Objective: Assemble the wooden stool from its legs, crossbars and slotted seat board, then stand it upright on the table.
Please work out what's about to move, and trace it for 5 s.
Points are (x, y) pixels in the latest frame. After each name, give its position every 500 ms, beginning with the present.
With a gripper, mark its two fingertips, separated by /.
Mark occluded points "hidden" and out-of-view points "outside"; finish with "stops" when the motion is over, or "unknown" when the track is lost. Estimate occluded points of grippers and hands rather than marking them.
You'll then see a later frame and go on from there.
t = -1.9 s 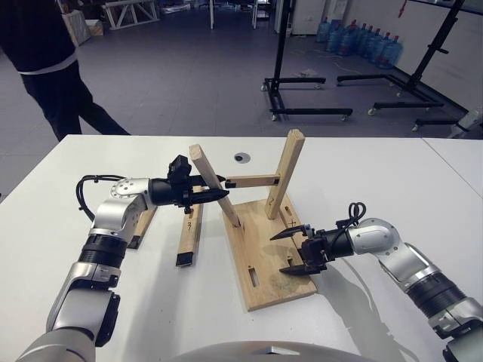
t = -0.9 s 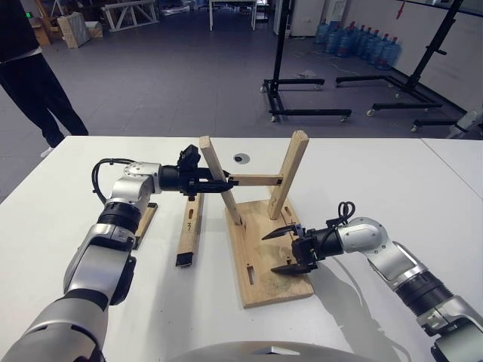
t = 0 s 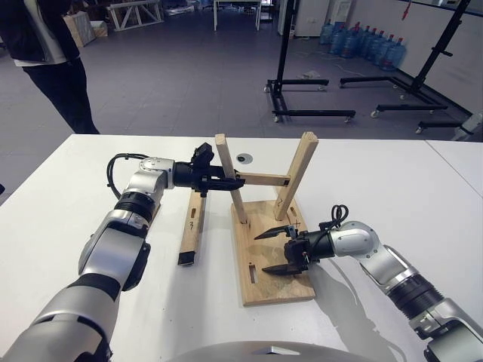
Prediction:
slotted wooden seat board: (270, 250) (270, 250) (272, 250) (273, 250) (273, 250) (273, 250) (270, 249) (270, 246) (272, 245) (279, 247) (282, 248)
wooden stool leg: (232, 180) (232, 182) (234, 181) (236, 182) (237, 182) (236, 182) (234, 182) (233, 180) (236, 179) (244, 179) (246, 181)
wooden leg marked 2: (295, 176) (297, 177) (300, 178) (303, 179) (304, 179) (303, 179) (300, 178) (298, 175) (302, 175) (311, 176) (312, 176)
short wooden crossbar with black ends: (263, 179) (264, 181) (267, 182) (270, 183) (270, 184) (269, 185) (266, 184) (265, 182) (268, 182) (276, 183) (278, 183)
wooden leg marked 4: (297, 223) (297, 223) (299, 223) (300, 224) (300, 224) (300, 224) (298, 224) (298, 223) (300, 223) (308, 224) (312, 222)
left gripper: (240, 173)/(244, 184) (240, 176)/(244, 189) (243, 176)/(247, 189) (246, 177)/(250, 190) (247, 178)/(251, 190) (247, 178)/(251, 189) (244, 178)/(248, 190) (244, 176)/(248, 187) (247, 176)/(250, 187) (244, 189)/(248, 205) (229, 188)/(238, 204)
right gripper: (262, 268)/(254, 238) (246, 194)/(255, 156) (236, 155)/(243, 127) (248, 167)/(253, 142) (278, 148)/(301, 134) (294, 139)/(327, 131) (292, 141)/(323, 130) (291, 140)/(318, 127) (294, 146)/(322, 129) (303, 146)/(334, 130) (289, 167)/(316, 152)

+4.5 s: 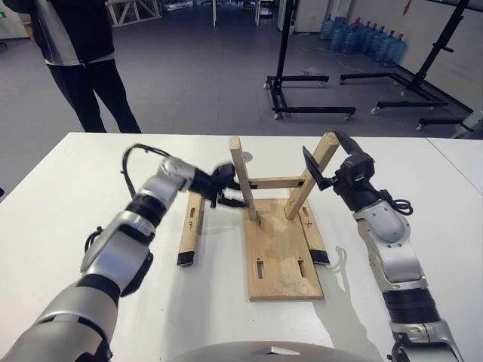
slotted wooden seat board: (279, 247) (282, 248) (285, 249) (288, 250) (285, 247) (282, 242) stops
short wooden crossbar with black ends: hidden hidden hidden hidden hidden hidden hidden (140, 225) (140, 225) (150, 206) (187, 141)
wooden leg marked 4: (308, 224) (312, 222) (317, 221) (321, 219) stops
left gripper: (244, 189)/(248, 205) (229, 188)/(238, 204) (214, 187)/(229, 204) (199, 186)/(220, 203) (200, 184)/(221, 200) (198, 181)/(218, 197) (187, 173)/(211, 188) (128, 225)/(152, 226) (134, 227)/(152, 228) (142, 208)/(156, 209) (178, 143)/(194, 149)
right gripper: (303, 146)/(334, 130) (289, 167)/(316, 152) (276, 189)/(298, 173) (263, 211)/(280, 195) (257, 212)/(272, 196) (250, 205)/(264, 189) (248, 198)/(263, 183) (268, 210)/(288, 195) (267, 207)/(288, 192) (269, 197)/(289, 182) (263, 168)/(278, 159)

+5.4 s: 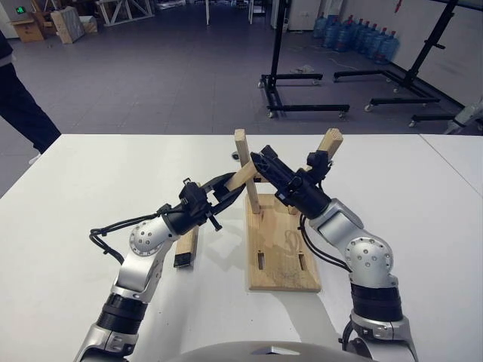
slotted wooden seat board: (281, 241) (281, 241) (281, 241) (281, 241) (281, 241) (281, 241) (281, 241) (281, 241) (278, 243) (277, 247) (275, 249)
wooden stool leg: (248, 172) (248, 172) (248, 172) (248, 172) (248, 172) (248, 172) (248, 172) (248, 172) (246, 175) (237, 182) (233, 186)
wooden leg marked 2: (315, 172) (315, 172) (315, 172) (315, 172) (315, 172) (315, 172) (315, 172) (315, 172) (311, 173) (301, 174) (296, 174)
short wooden crossbar with black ends: (281, 177) (281, 177) (281, 177) (281, 177) (281, 177) (281, 177) (281, 177) (281, 177) (278, 179) (269, 182) (264, 184)
short wooden crossbar with black ends: (243, 176) (262, 177) (281, 178) (299, 180) (313, 183) (327, 186) (327, 189) (328, 192) (332, 206) (335, 208) (337, 213)
wooden leg marked 4: (322, 216) (322, 216) (322, 216) (322, 216) (322, 216) (322, 216) (322, 216) (321, 217) (321, 220) (328, 228) (333, 234)
left gripper: (235, 173)/(245, 185) (225, 177)/(238, 190) (215, 181)/(231, 196) (207, 184)/(225, 200) (206, 184)/(224, 199) (205, 185)/(223, 198) (202, 184)/(221, 196) (199, 183)/(219, 195) (195, 186)/(215, 198) (196, 189)/(216, 201) (196, 192)/(216, 203)
right gripper: (251, 153)/(261, 151) (268, 155)/(279, 153) (285, 157)/(297, 155) (301, 159)/(314, 157) (313, 165)/(324, 162) (325, 170)/(335, 167) (324, 174)/(334, 170) (323, 177)/(333, 173) (330, 200)/(337, 197) (332, 203)/(338, 198) (332, 208)/(339, 203)

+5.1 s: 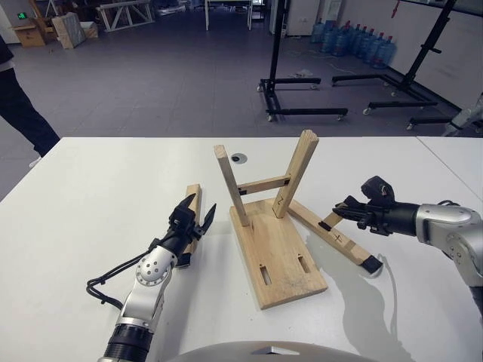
left gripper: (195, 193)/(216, 203) (202, 196)/(223, 205) (202, 198)/(223, 206) (202, 201)/(223, 209) (199, 200)/(220, 208) (194, 198)/(214, 207) (196, 198)/(217, 207) (199, 198)/(220, 209) (198, 200)/(219, 209) (198, 201)/(219, 210) (203, 197)/(223, 207)
right gripper: (332, 209)/(339, 204) (334, 210)/(340, 204) (334, 210)/(340, 203) (330, 204)/(341, 194) (327, 173)/(339, 165) (327, 137)/(344, 134) (331, 134)/(351, 132) (330, 148)/(346, 148) (341, 187)/(357, 183) (352, 227)/(368, 218) (340, 256)/(358, 241)

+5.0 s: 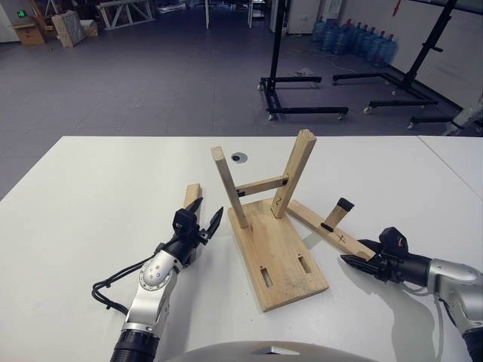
slotted wooden seat board: (275, 251) (274, 251) (265, 255) (251, 248) (233, 235) stops
wooden stool leg: (232, 188) (229, 189) (213, 199) (206, 189) (207, 165) stops
wooden leg marked 2: (294, 175) (291, 173) (272, 176) (267, 174) (271, 170) stops
short wooden crossbar with black ends: (263, 186) (260, 186) (244, 191) (237, 186) (238, 172) stops
short wooden crossbar with black ends: (338, 214) (341, 194) (346, 159) (334, 146) (311, 148) (275, 160) (269, 163) (256, 155) (242, 174) (237, 204) (232, 203)
wooden leg marked 4: (337, 235) (334, 222) (307, 191) (284, 178) (264, 177) (233, 189) (226, 190) (219, 186) (199, 188) (194, 207) (190, 211)
left gripper: (203, 197)/(223, 207) (202, 196)/(220, 204) (214, 193)/(222, 208) (223, 186)/(224, 203) (229, 176)/(224, 192) (241, 173)/(237, 185) (239, 174)/(239, 182) (226, 165)/(226, 171) (211, 171)/(216, 185) (208, 191)/(214, 209) (204, 197)/(210, 212)
right gripper: (340, 256)/(358, 241) (340, 238)/(355, 231) (328, 221)/(339, 211) (313, 213)/(321, 201) (295, 211)/(303, 198) (267, 222)/(272, 208) (261, 222)/(266, 208) (257, 226)/(266, 210) (246, 243)/(251, 220) (250, 250)/(252, 224) (255, 250)/(256, 225)

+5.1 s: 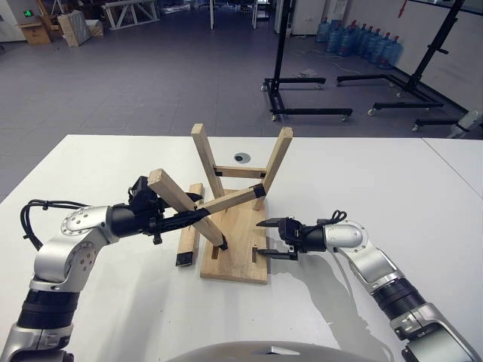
wooden stool leg: (209, 166) (209, 166) (206, 167) (203, 169) (189, 177) (186, 179) stops
wooden leg marked 2: (272, 170) (272, 170) (269, 170) (266, 170) (252, 169) (249, 168) stops
short wooden crossbar with black ends: (240, 172) (240, 172) (236, 173) (233, 174) (220, 177) (217, 178) stops
short wooden crossbar with black ends: (230, 201) (230, 213) (236, 223) (240, 236) (240, 246) stops
wooden leg marked 4: (189, 210) (186, 216) (193, 217) (197, 230) (194, 249) stops
wooden leg marked 3: (189, 224) (189, 224) (189, 224) (188, 224) (186, 226) (182, 226) (178, 226) (171, 227) (169, 227) (168, 226) (166, 224)
left gripper: (203, 197)/(209, 211) (202, 204)/(206, 219) (211, 208)/(211, 225) (214, 225)/(214, 245) (204, 249)/(208, 272) (189, 221)/(201, 245) (184, 218)/(197, 237) (169, 217)/(181, 235) (157, 196)/(173, 209) (155, 212)/(173, 221) (154, 228)/(172, 233)

